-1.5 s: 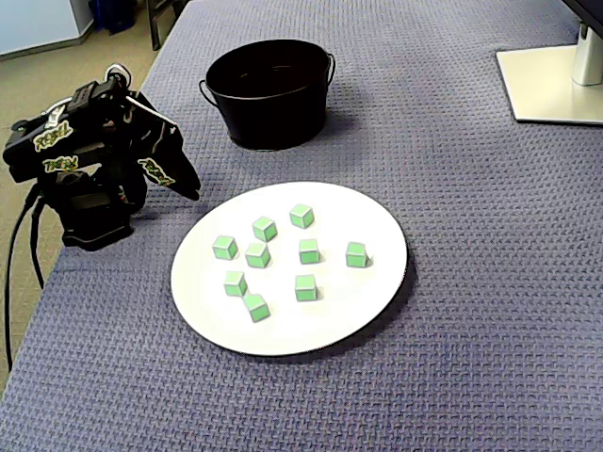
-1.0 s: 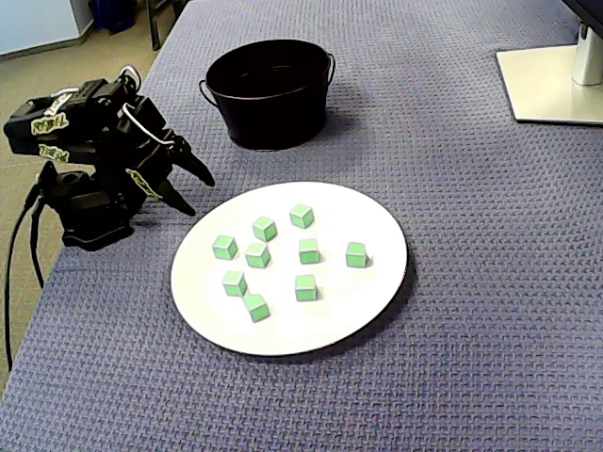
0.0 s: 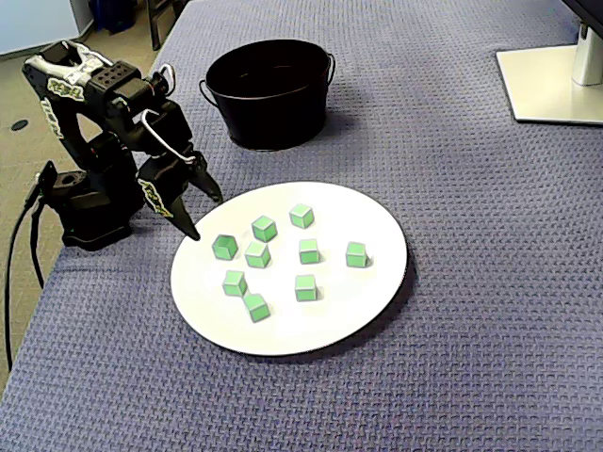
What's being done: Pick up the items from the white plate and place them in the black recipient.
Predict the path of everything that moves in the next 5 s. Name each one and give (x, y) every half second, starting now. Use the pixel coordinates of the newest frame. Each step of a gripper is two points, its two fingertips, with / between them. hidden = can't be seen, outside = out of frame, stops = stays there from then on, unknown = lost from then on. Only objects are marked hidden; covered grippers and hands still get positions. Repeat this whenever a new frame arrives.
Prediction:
green cube: (224, 247) (224, 249) (224, 250) (224, 252) (228, 138) (252, 70) (263, 98) hidden hidden hidden hidden
gripper: (203, 243)/(225, 222) (215, 267)/(236, 245) (224, 274)/(238, 258) (226, 271)/(229, 268) (222, 142)/(225, 140) (253, 72)/(254, 70) (256, 88)/(275, 67) (229, 170)/(278, 151) (229, 230)/(266, 213) (242, 240)/(274, 223) (249, 251)/(276, 236)

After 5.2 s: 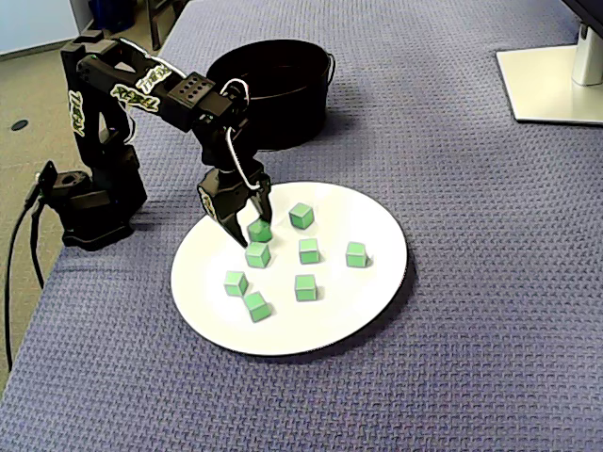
green cube: (301, 216) (301, 216) (301, 216) (301, 216) (301, 216) (301, 216) (301, 216) (295, 216) (270, 59) (274, 82) hidden
gripper: (249, 251)/(260, 245) (246, 197)/(249, 195) (236, 52)/(237, 49) (251, 100)/(260, 84) (262, 132)/(307, 102) (280, 219)/(317, 198) (295, 232)/(323, 210) (299, 233)/(302, 231) (276, 52)/(278, 49) (278, 101)/(280, 99) (277, 96)/(316, 71)

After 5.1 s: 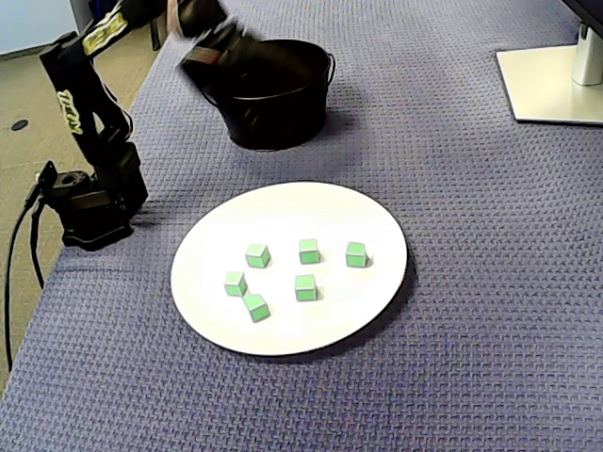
green cube: (257, 255) (257, 255) (257, 255) (253, 151) (249, 46) (261, 53) hidden hidden hidden hidden hidden
green cube: (235, 283) (235, 283) (235, 283) (235, 283) (235, 283) (235, 283) (235, 283) (235, 283) (234, 283) (229, 280) (224, 277)
gripper: (256, 132)/(299, 116) (211, 255)/(247, 272) (235, 267)/(270, 273) (239, 264)/(244, 264) (235, 131)/(238, 129) (264, 52)/(266, 50) (267, 73)/(299, 47) (209, 209)/(260, 211) (196, 285)/(241, 291) (204, 297)/(228, 300) (209, 294)/(216, 294)

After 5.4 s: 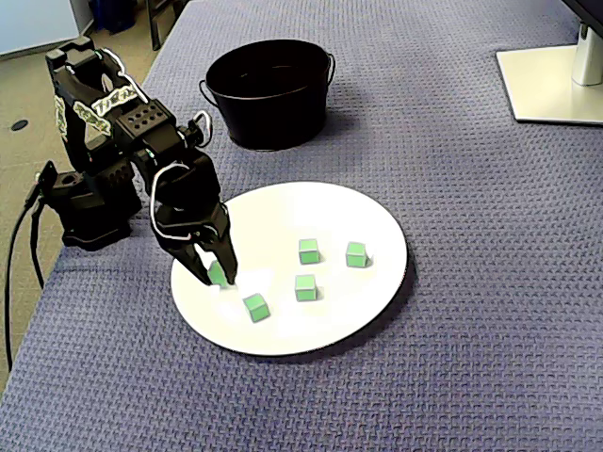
green cube: (220, 274) (242, 128) (259, 11) hidden hidden hidden hidden hidden hidden hidden hidden
green cube: (309, 251) (309, 251) (309, 251) (309, 251) (309, 251) (309, 251) (309, 251) (309, 251) (305, 249) (294, 240) hidden
gripper: (212, 286)/(215, 287) (230, 88)/(232, 85) (267, 48)/(269, 45) (268, 72)/(288, 50) (267, 171)/(314, 148) (267, 275)/(313, 267) (284, 270)/(326, 260) (292, 268)/(330, 259) (299, 264)/(309, 261) (264, 179)/(267, 177) outside

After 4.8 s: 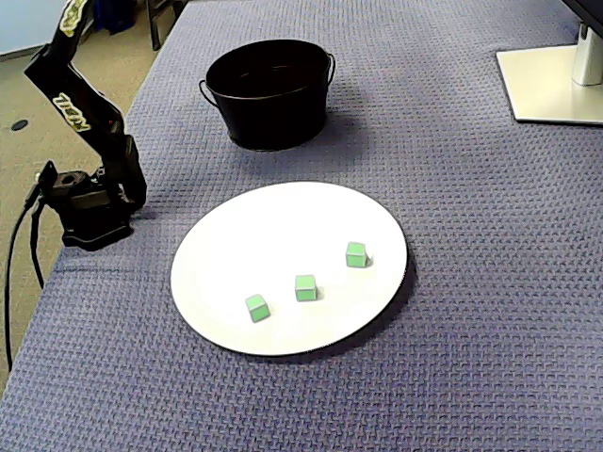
green cube: (256, 307) (256, 307) (256, 307) (256, 307) (256, 307) (256, 307) (254, 308) (245, 261) (242, 62) (253, 70) (257, 101)
gripper: outside (259, 75)/(260, 73) (262, 58)/(292, 25) (210, 284)/(257, 271) (218, 339)/(262, 325) (232, 321)/(272, 310) (242, 325)/(275, 314) (236, 306)/(240, 305) outside (256, 69)/(257, 67) (259, 54)/(277, 16)

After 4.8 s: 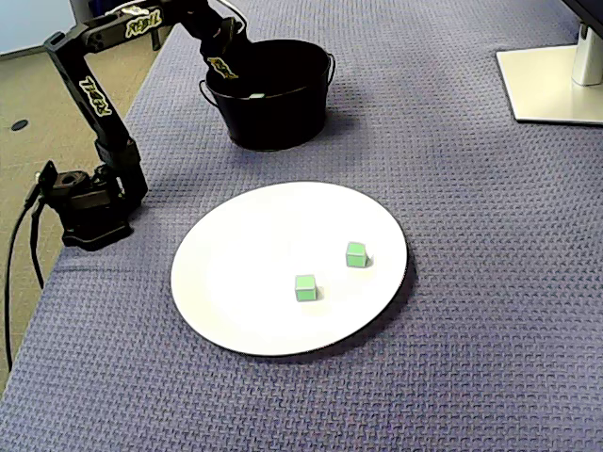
green cube: (305, 288) (305, 288) (305, 288) (305, 288) (305, 288) (286, 260) (231, 180) hidden (267, 61) (274, 97) (272, 94)
gripper: (257, 85)/(263, 62) (240, 97)/(293, 51) (229, 281)/(282, 292) (271, 296)/(325, 300) (291, 293)/(325, 292) (290, 291)/(294, 291) (221, 54)/(223, 50) outside (270, 80)/(271, 79) (270, 61)/(291, 30) (278, 106)/(344, 61)

